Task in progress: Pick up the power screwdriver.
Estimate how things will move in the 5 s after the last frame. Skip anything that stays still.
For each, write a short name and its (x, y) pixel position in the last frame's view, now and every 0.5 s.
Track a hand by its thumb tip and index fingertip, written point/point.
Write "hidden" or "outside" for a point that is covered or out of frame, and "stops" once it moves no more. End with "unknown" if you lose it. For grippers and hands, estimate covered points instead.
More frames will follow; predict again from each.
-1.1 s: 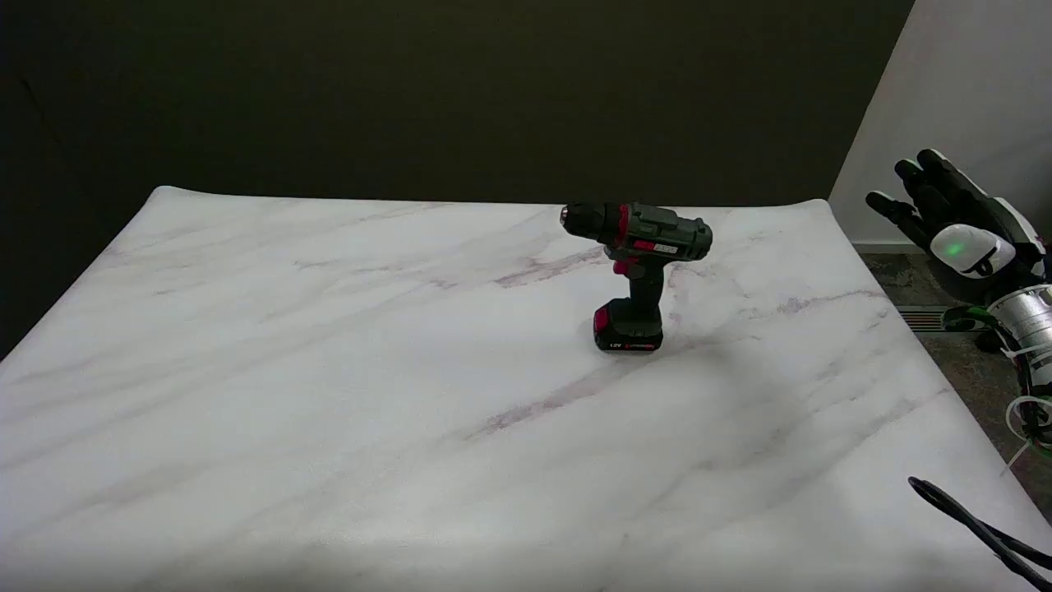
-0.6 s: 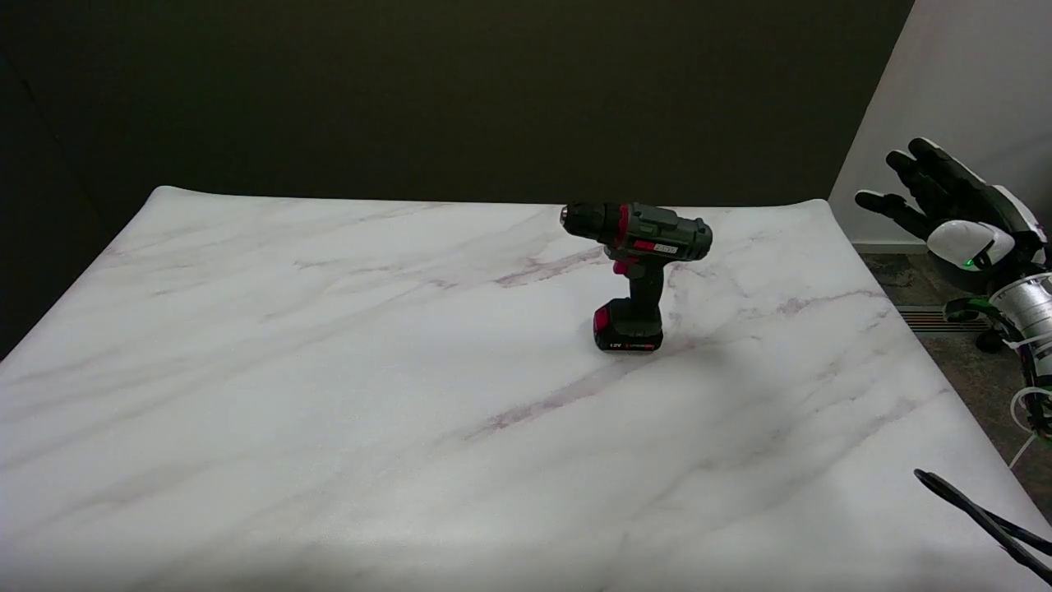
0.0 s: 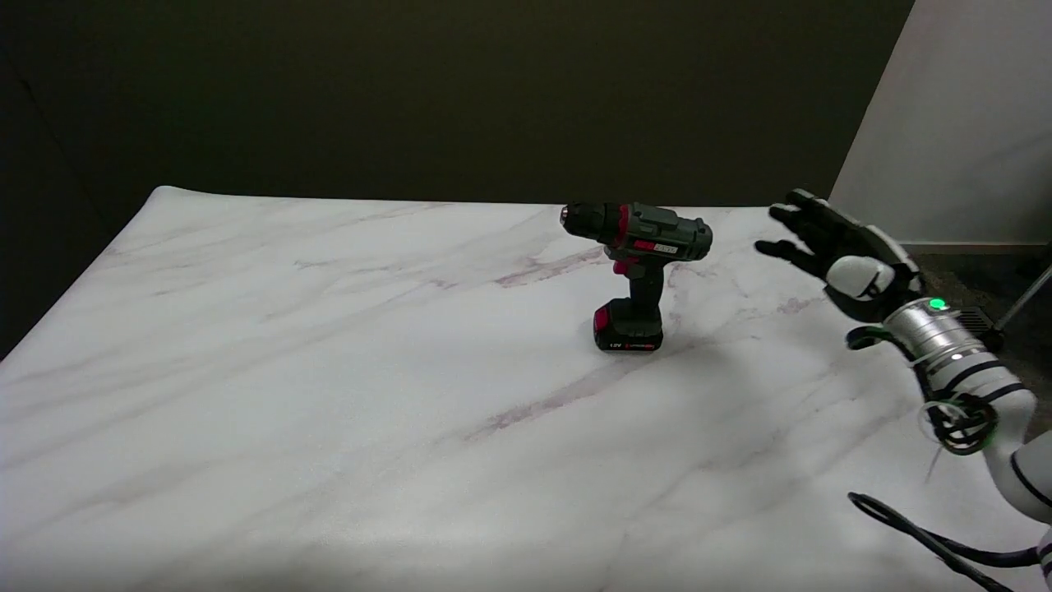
five-fingered robot hand: (830, 273)/(794, 194) (766, 296)/(712, 240) (731, 291)/(672, 242) (691, 286)/(632, 247) (662, 280)/(606, 250) (641, 274)/(596, 252) (618, 277)/(591, 253) (614, 284)/(594, 257) (616, 291)/(598, 261) (613, 284)/(608, 268) (616, 271)/(615, 248)

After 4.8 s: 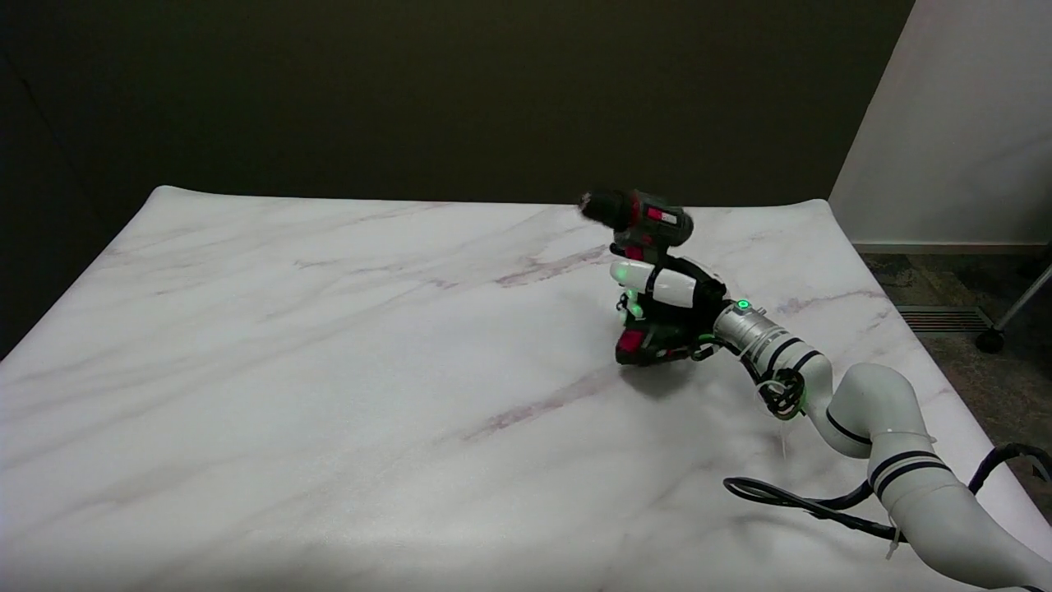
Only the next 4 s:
black and red power screwdriver: (644, 273) (653, 271) (655, 269) (658, 266) (661, 264) (663, 263) (670, 259) (679, 248) (687, 233)
five-fingered robot hand: (613, 270)/(613, 248) (621, 273)/(618, 247) (623, 273)/(618, 248) (622, 271)/(625, 249) (628, 269)/(633, 251) (643, 266)/(634, 254) (638, 252)/(643, 251) (648, 230)/(649, 243) (661, 209)/(656, 230)

